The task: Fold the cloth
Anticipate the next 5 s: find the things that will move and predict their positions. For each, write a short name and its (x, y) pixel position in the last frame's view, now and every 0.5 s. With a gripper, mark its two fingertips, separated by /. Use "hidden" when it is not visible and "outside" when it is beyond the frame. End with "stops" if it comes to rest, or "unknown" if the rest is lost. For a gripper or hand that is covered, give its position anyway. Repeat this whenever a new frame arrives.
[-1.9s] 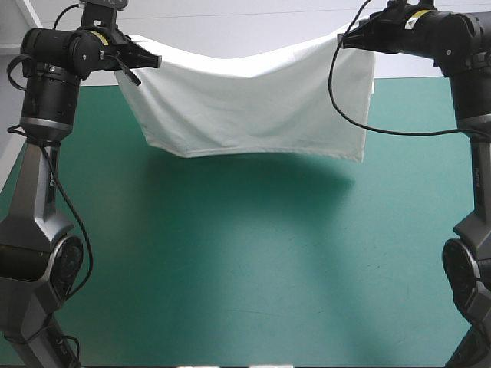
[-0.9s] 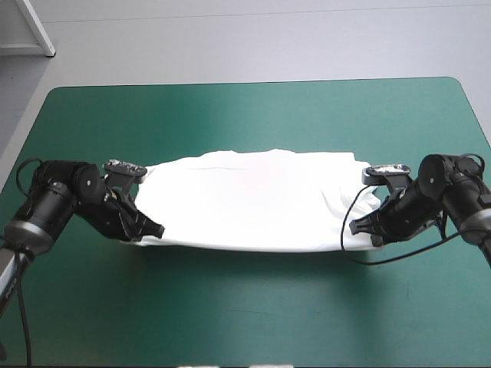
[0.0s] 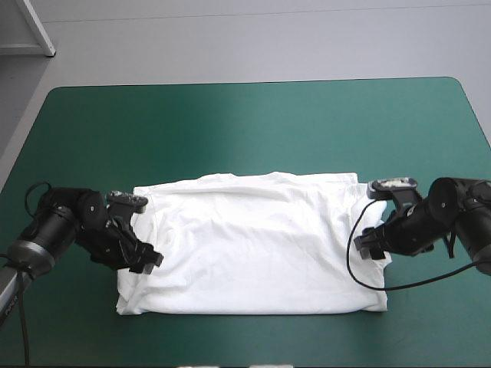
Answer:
white cloth: (255, 245) (255, 245) (255, 245) (255, 245) (256, 245) (256, 245) (256, 245) (257, 239) (259, 230) (261, 221) (263, 214)
left gripper: (135, 271)/(149, 271) (125, 235)/(136, 212) (123, 277)/(137, 263) (124, 316)/(139, 310) (133, 316)/(142, 309) (140, 315)/(144, 312) (140, 314)/(143, 312) (142, 295)/(145, 293) (144, 267)/(147, 266) (146, 240)/(149, 240) (151, 222)/(155, 221)
right gripper: (365, 257)/(379, 258) (384, 206)/(394, 234) (383, 230)/(392, 260) (381, 253)/(389, 283) (378, 255)/(387, 285) (370, 290)/(383, 299) (368, 310)/(375, 309) (371, 298)/(375, 298) (374, 280)/(378, 280) (377, 262)/(381, 262) (363, 233)/(376, 232)

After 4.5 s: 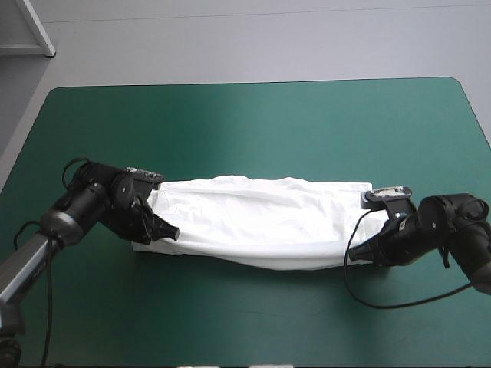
white cloth: (261, 222) (263, 214) (264, 206) (265, 201) (265, 200) (265, 200) (265, 200) (265, 200) (263, 200) (254, 195) (235, 185)
left gripper: (146, 241)/(149, 241) (151, 223)/(154, 222) (156, 205)/(160, 204) (162, 184)/(169, 183) (171, 158)/(184, 159) (194, 157)/(207, 159) (228, 180)/(236, 180) (258, 199)/(262, 199) (258, 199)/(262, 199) (258, 199)/(262, 199) (251, 191)/(255, 191)
right gripper: (377, 264)/(381, 264) (364, 234)/(376, 234) (351, 205)/(371, 204) (346, 183)/(368, 186) (358, 174)/(369, 191) (363, 176)/(372, 195) (364, 188)/(375, 197) (363, 198)/(376, 199) (345, 198)/(358, 199) (335, 183)/(339, 184) (301, 144)/(303, 147)

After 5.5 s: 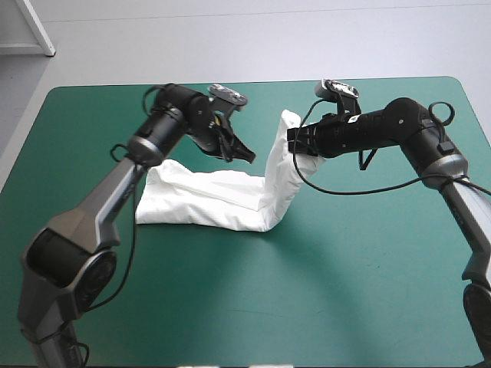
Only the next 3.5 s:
white cloth: (231, 185) (199, 190) (184, 209) (184, 209) (184, 209) (186, 208) (210, 200) (290, 177)
left gripper: (226, 159)/(230, 159) (116, 220)/(119, 218) (111, 228)/(114, 226) (114, 228)/(117, 226) stops
right gripper: (294, 144)/(296, 147) (190, 153)/(192, 156) (147, 171)/(158, 174) (210, 158)/(222, 160) (238, 205)/(248, 201) (228, 206)/(237, 202) (255, 196)/(258, 194) (334, 172)/(338, 170)

